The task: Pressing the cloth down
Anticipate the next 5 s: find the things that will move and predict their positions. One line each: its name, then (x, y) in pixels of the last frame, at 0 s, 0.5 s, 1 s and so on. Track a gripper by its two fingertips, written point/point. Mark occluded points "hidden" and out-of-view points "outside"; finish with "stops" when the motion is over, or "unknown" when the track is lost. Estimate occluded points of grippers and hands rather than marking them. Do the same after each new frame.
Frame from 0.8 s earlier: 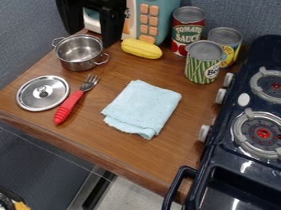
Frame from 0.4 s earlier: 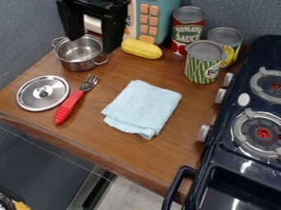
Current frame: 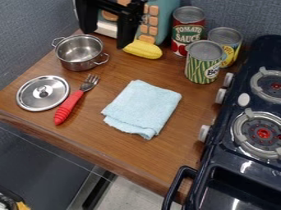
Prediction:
light blue folded cloth: (141, 109) (141, 109) (141, 109) (141, 109) (141, 109) (141, 109) (141, 109) (126, 103) (107, 97) (115, 101) (132, 110)
red-handled fork: (76, 99) (76, 99) (76, 99) (76, 99) (76, 99) (76, 99) (76, 99) (74, 99) (71, 99) stops
black robot gripper: (86, 33)/(120, 48) (108, 43)/(141, 58) (122, 57)/(154, 70) (124, 75)/(155, 87) (126, 93)/(156, 104) (123, 103)/(153, 114) (121, 113)/(149, 123) (104, 108)/(133, 117) (85, 103)/(113, 110) (93, 107)/(121, 115) (110, 114)/(138, 124)

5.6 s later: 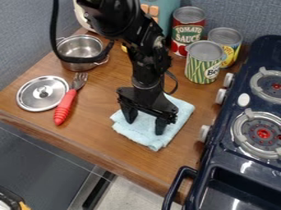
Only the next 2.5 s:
light blue folded cloth: (153, 120) (145, 117) (138, 113) (120, 122) stops
black robot gripper: (130, 123)/(159, 135) (123, 120)/(152, 131) (116, 118)/(145, 128) (97, 117)/(127, 127) (94, 86)/(128, 96) (87, 76)/(122, 86)

